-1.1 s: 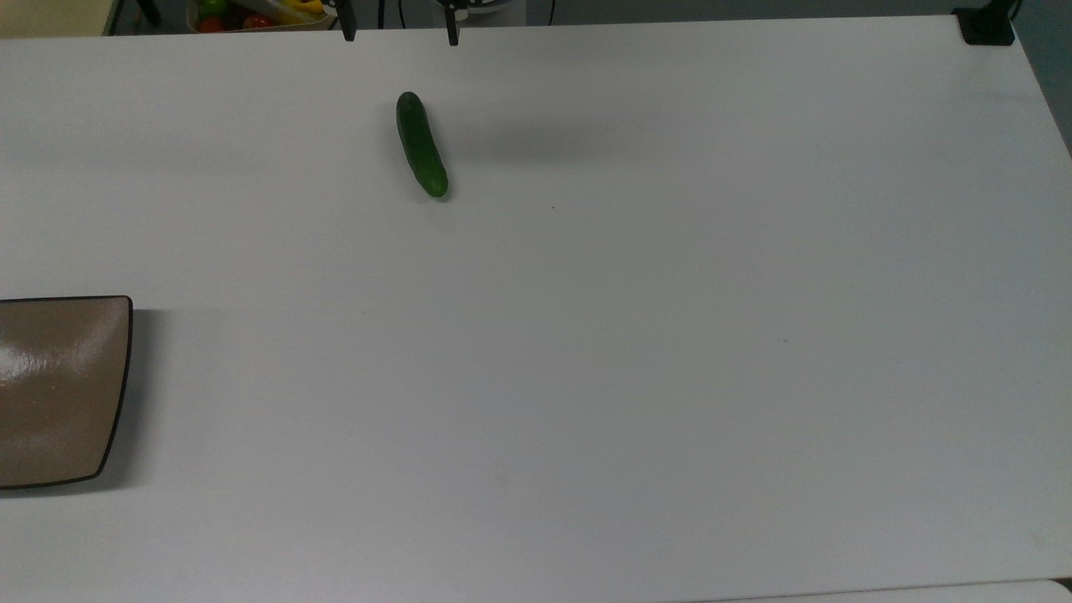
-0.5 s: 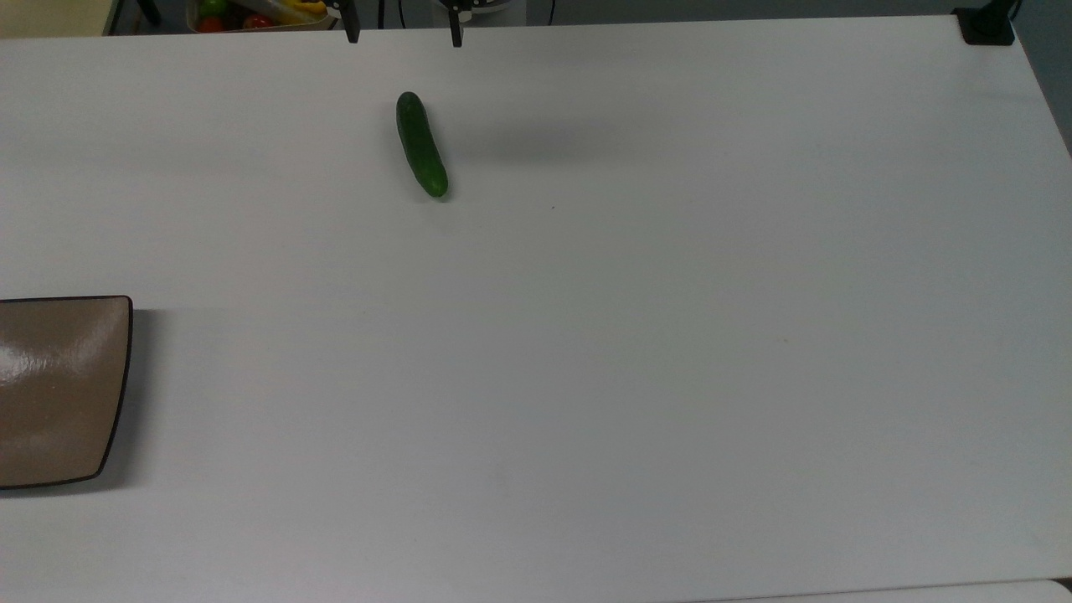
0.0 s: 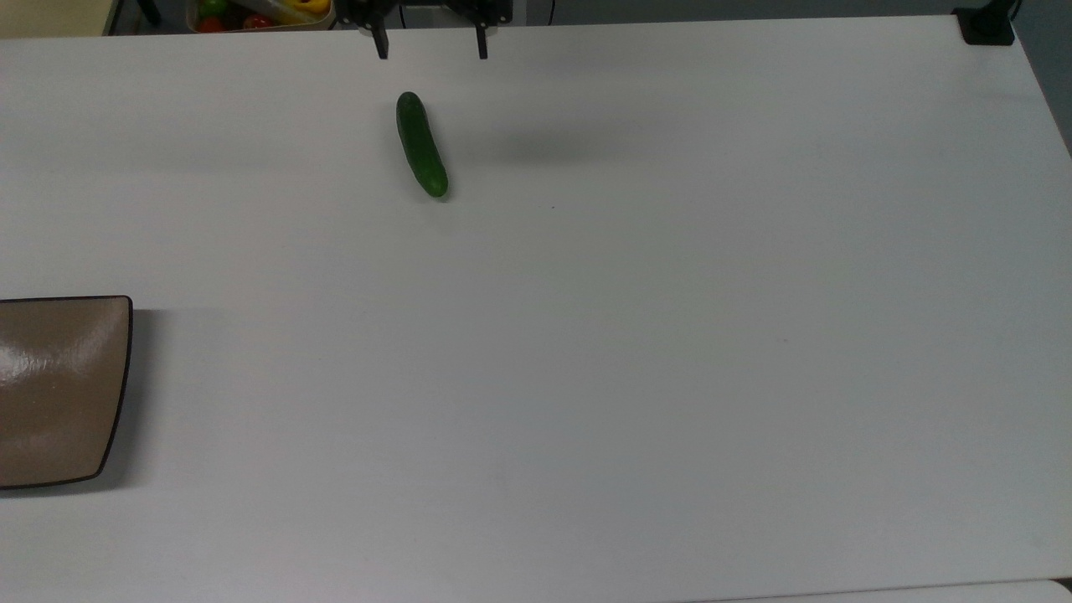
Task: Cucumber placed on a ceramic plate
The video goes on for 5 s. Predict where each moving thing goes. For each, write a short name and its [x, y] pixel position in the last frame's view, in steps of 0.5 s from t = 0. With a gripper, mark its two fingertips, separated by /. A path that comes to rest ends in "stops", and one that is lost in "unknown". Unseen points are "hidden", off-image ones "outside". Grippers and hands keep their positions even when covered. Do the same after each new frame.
green cucumber: [420, 146] [420, 146] [420, 146] [420, 146] [420, 146] [420, 146] [417, 146] [409, 133] [376, 105] [322, 77] [243, 124]
gripper: [388, 54]/[478, 52] [423, 73]/[503, 58] [429, 89]/[501, 74] [409, 135]/[478, 124] [401, 165]/[467, 157] [396, 166]/[459, 158] [411, 167]/[441, 163] [406, 155]/[435, 152] [374, 112]/[407, 110] [313, 85]/[348, 80] [233, 132]/[268, 125]

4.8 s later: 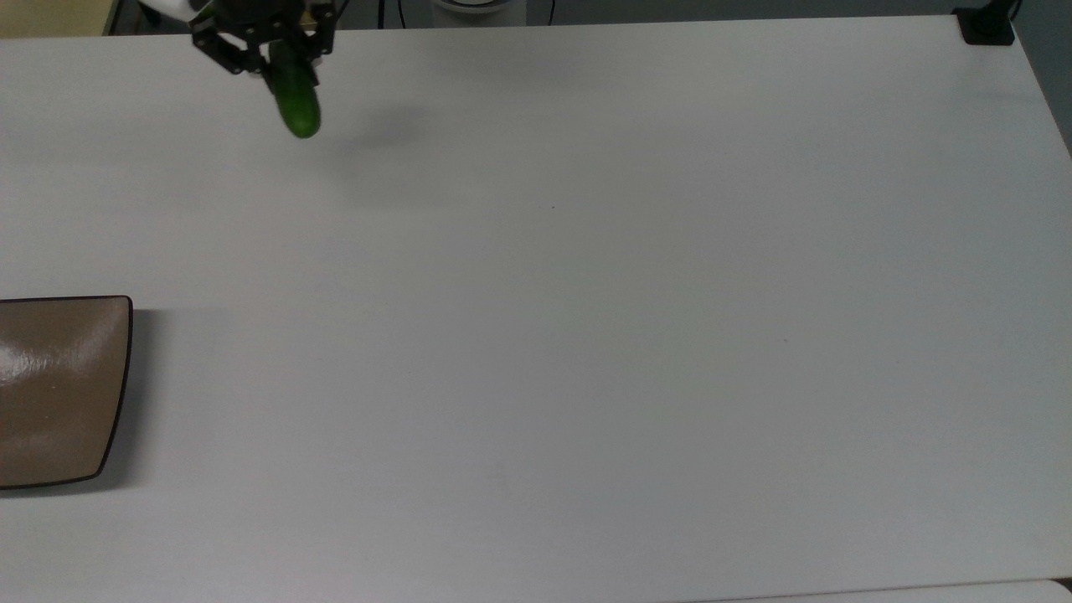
green cucumber: [290, 84] [175, 185] [77, 273] [17, 348] [14, 378] [15, 411] [27, 413] [14, 417] [22, 414] stops
gripper: [275, 100]/[309, 92] [166, 195]/[203, 190] [56, 287]/[98, 289] outside/[37, 364] outside/[34, 397] outside/[34, 394] outside/[39, 383] outside/[39, 304] [109, 100]/[210, 91] outside outside

